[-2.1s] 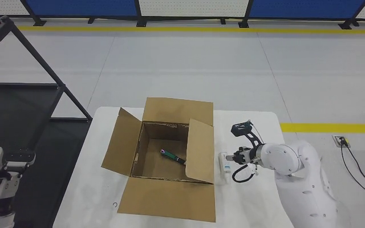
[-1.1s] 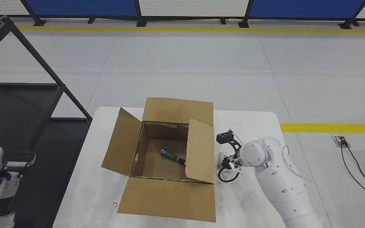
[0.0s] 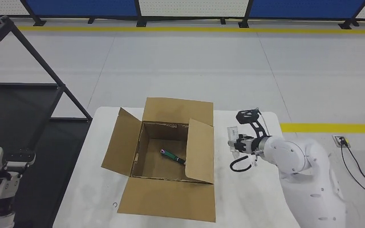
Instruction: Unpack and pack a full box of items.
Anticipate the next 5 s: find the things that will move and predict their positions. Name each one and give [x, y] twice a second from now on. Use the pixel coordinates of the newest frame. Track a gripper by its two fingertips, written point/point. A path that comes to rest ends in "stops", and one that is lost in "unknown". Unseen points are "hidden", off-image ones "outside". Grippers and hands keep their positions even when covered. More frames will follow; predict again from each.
white glue bottle: [234, 142] [197, 142] [158, 146] [160, 151] [162, 156] [163, 162] [159, 168] [157, 172] stops
robot's left gripper: [25, 150]/outside [25, 150]/outside [25, 150]/outside [25, 150]/outside [25, 150]/outside [25, 150]/outside [25, 150]/outside [25, 150]/outside [25, 150]/outside [42, 147]/[18, 144] [100, 152]/[102, 148]
robot's right gripper: [229, 143]/[236, 141] [192, 143]/[199, 138] [158, 152]/[165, 145] [160, 155]/[165, 149] [161, 162]/[168, 155] [158, 162]/[168, 152] [152, 155]/[164, 144] [141, 143]/[156, 130] [144, 149]/[172, 122] [142, 146]/[175, 118] [166, 145]/[194, 123]

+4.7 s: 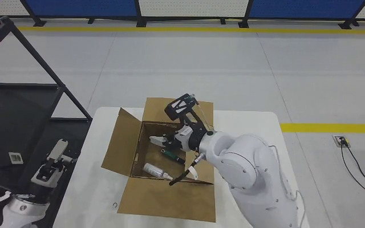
robot's left gripper: [73, 146]/[63, 141] [108, 154]/[114, 151] [135, 155]/[147, 158] [152, 154]/[169, 156] [154, 157]/[171, 154] [153, 158]/[170, 153] [153, 159]/[171, 154] [148, 149]/[160, 145] [108, 149]/[89, 151] [87, 180]/[60, 180] [94, 189]/[79, 190]
robot's right gripper: [149, 142]/[181, 118] [173, 146]/[199, 127] [178, 144]/[197, 134] [176, 146]/[194, 138] [174, 147]/[192, 140] [173, 147]/[192, 141] [175, 148]/[193, 143] [180, 136]/[196, 130] [183, 136]/[198, 131] [208, 96]/[219, 106] [211, 97]/[223, 109]

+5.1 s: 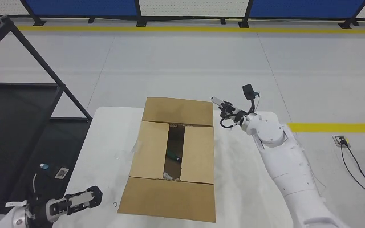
cardboard box: [173, 157] [173, 157] [173, 148] [174, 152] [173, 156] stops
robot's left gripper: [101, 194]/[90, 196] [122, 208]/[119, 209] [128, 195]/[113, 191] [134, 165]/[121, 161] [144, 151]/[142, 145] [150, 145]/[154, 134] [152, 143]/[158, 132] [131, 132]/[123, 120] [90, 146]/[77, 136] [89, 149]/[90, 146] [95, 154]/[122, 166]
robot's right gripper: [211, 98]/[223, 111] [207, 100]/[217, 114] [206, 96]/[212, 108] [203, 106]/[206, 112] [194, 129]/[202, 133] [194, 125]/[200, 136] [189, 132]/[196, 142] [188, 137]/[198, 146] [187, 142]/[198, 148] stops

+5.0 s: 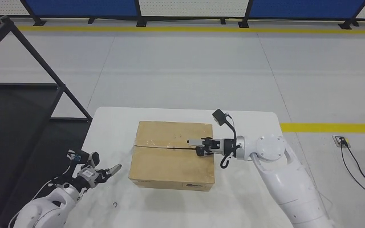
clear tape strip: [135, 148] [135, 148] [135, 148] [135, 148] [129, 148] [121, 144] [116, 141] [114, 137] [116, 130] [119, 125] [135, 128]
robot's left gripper: [95, 154]/[122, 166] [93, 152]/[121, 164] [99, 148]/[129, 166] [107, 143]/[135, 159] [98, 138]/[129, 148] [74, 135]/[112, 136] [63, 133]/[104, 132] [56, 128]/[102, 126] [64, 118]/[112, 119] [83, 115]/[131, 121] [109, 113]/[152, 125]
robot's right gripper: [188, 142]/[198, 148] [181, 144]/[192, 149] [180, 138]/[190, 146] [178, 138]/[187, 145] [175, 137]/[185, 146] [174, 135]/[184, 144] [174, 133]/[185, 142] [175, 132]/[185, 143] [176, 133]/[186, 143] [177, 132]/[186, 142] [181, 132]/[190, 143]

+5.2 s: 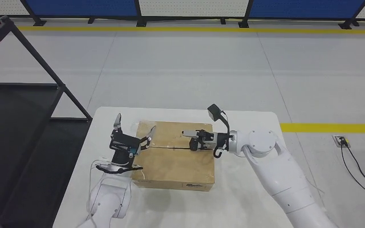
clear tape strip: [141, 129] [153, 127] [162, 133] [162, 135] [161, 136] [161, 136] [162, 136] [162, 136] [163, 138] [164, 141] [167, 144]
robot's left gripper: [115, 114]/[157, 127] [130, 115]/[168, 132] [143, 118]/[177, 137] [131, 115]/[169, 132] [115, 118]/[152, 139] [123, 111]/[154, 133] [133, 114]/[159, 133] [149, 118]/[167, 130] [162, 130]/[175, 140] [170, 135]/[181, 149] [176, 141]/[186, 160]
robot's right gripper: [183, 132]/[191, 144] [185, 132]/[193, 144] [188, 132]/[195, 144] [189, 132]/[195, 144] [188, 137]/[195, 147] [186, 138]/[194, 148] [186, 139]/[194, 149] [187, 139]/[195, 149] [188, 139]/[195, 148] [191, 135]/[197, 146] [195, 134]/[200, 145]

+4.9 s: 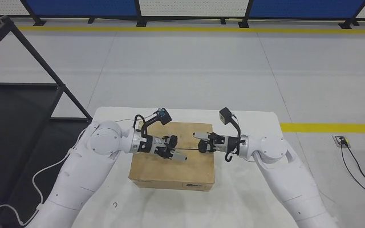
robot's left gripper: [175, 141]/[186, 159] [173, 134]/[182, 152] [151, 135]/[158, 144] [144, 142]/[148, 147] [145, 142]/[148, 142] [145, 142]/[146, 142] [145, 140]/[146, 141] [145, 139]/[145, 140] [144, 138]/[143, 138] [132, 132]/[129, 134] [118, 135]/[113, 138]
robot's right gripper: [194, 134]/[200, 145] [196, 133]/[201, 144] [196, 130]/[200, 142] [197, 131]/[200, 144] [199, 129]/[201, 141] [198, 123]/[199, 138] [177, 132]/[184, 141] [182, 142]/[182, 142] [189, 142]/[190, 142] [181, 144]/[181, 144] [169, 145]/[169, 145]

